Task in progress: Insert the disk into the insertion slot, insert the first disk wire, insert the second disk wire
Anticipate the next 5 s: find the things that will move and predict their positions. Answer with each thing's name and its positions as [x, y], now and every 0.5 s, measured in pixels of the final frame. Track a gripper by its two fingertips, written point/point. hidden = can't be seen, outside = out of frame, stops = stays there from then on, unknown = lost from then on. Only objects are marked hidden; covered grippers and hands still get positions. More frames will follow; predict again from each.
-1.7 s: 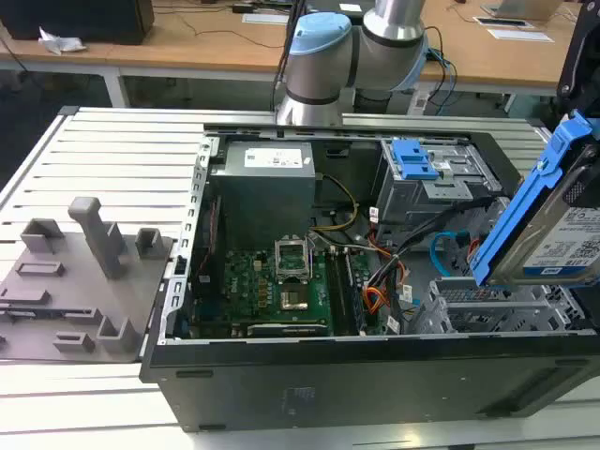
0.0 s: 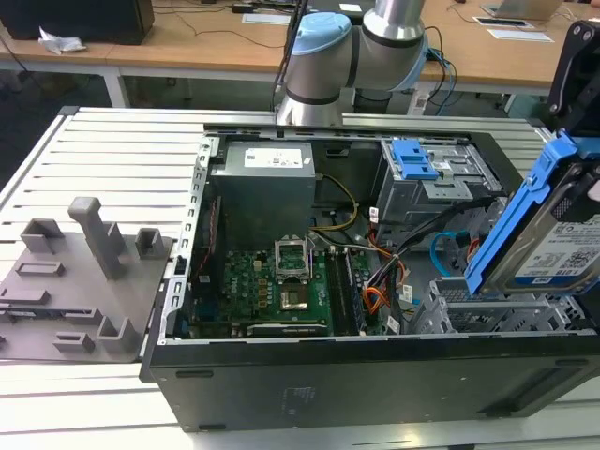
hard drive in blue caddy: [572, 226] [569, 230] [565, 233] [561, 237] [555, 239] [550, 241] [541, 242] [532, 243] [527, 246] [523, 251] [520, 255]
gripper: [549, 184]/[569, 210] [547, 187]/[567, 212] [545, 190]/[564, 215] [541, 195]/[560, 220] [537, 201]/[555, 226] [528, 206]/[545, 230] [518, 200]/[534, 223] [510, 202]/[525, 225] [503, 210]/[517, 233] [499, 216]/[513, 238] [498, 219]/[511, 242]

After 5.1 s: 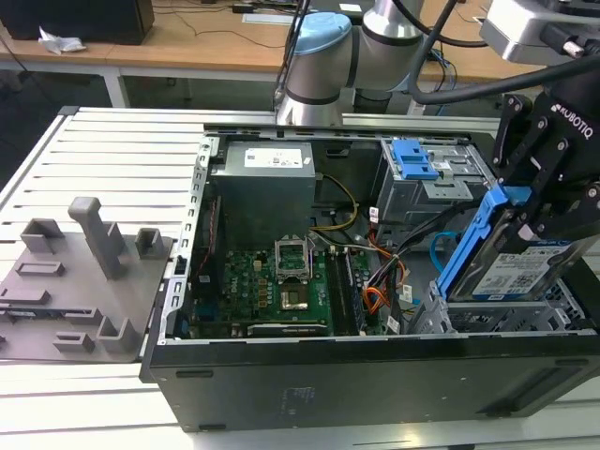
hard drive in blue caddy: [519, 256] [517, 259] [514, 262] [511, 266] [508, 269] [506, 271] [504, 273] [504, 274] [490, 295] [476, 316] [476, 316]
gripper: [497, 219]/[511, 242] [495, 222]/[509, 245] [492, 227]/[505, 249] [490, 230]/[503, 253] [488, 234]/[500, 256] [485, 237]/[497, 260] [483, 241]/[495, 263] [483, 242]/[494, 264] [481, 239]/[496, 267] [486, 250]/[490, 256] [488, 253]/[488, 253]

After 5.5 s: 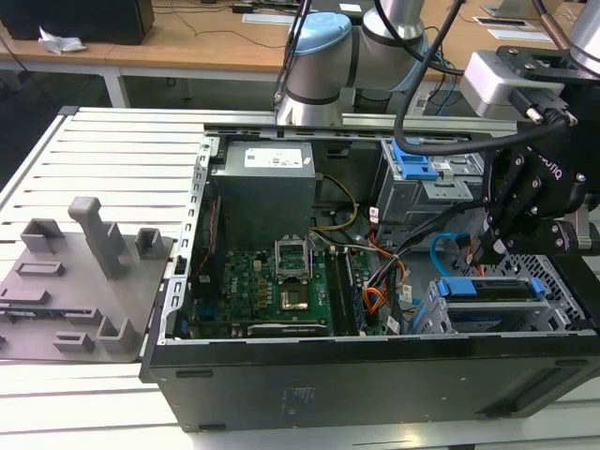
gripper: [489, 253]/[489, 253] [506, 253]/[506, 254] [505, 260]/[506, 260] [501, 265]/[502, 266] [501, 271]/[501, 272] [502, 275]/[502, 275] [502, 276]/[502, 277] stops

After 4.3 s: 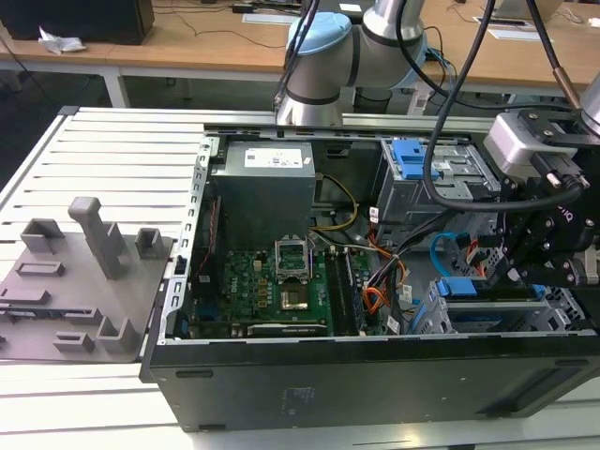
gripper: [502, 276]/[502, 277] [502, 276]/[502, 277] [498, 269]/[507, 285] [516, 268]/[525, 284] [525, 268]/[534, 284] [528, 264]/[538, 280] [528, 261]/[538, 277] [519, 247]/[528, 262] [512, 236]/[521, 250] [509, 230]/[517, 244] [507, 229]/[515, 243]

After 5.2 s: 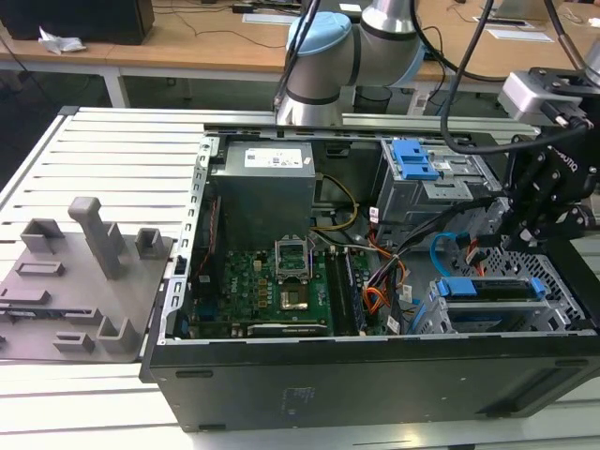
multicolored disk power cable: [477, 252] [476, 254] [475, 255] [475, 255] [475, 255] [477, 258] [479, 262] [482, 266] [485, 270] [487, 272] [489, 273]
gripper: [506, 229]/[514, 242] [493, 229]/[501, 243] [486, 232]/[494, 245] [486, 233]/[493, 246] [488, 237]/[491, 242] [488, 237]/[491, 243] [493, 247]/[497, 253] [497, 254]/[501, 260] [502, 262]/[505, 268] [506, 270]/[510, 276] [512, 269]/[516, 276]

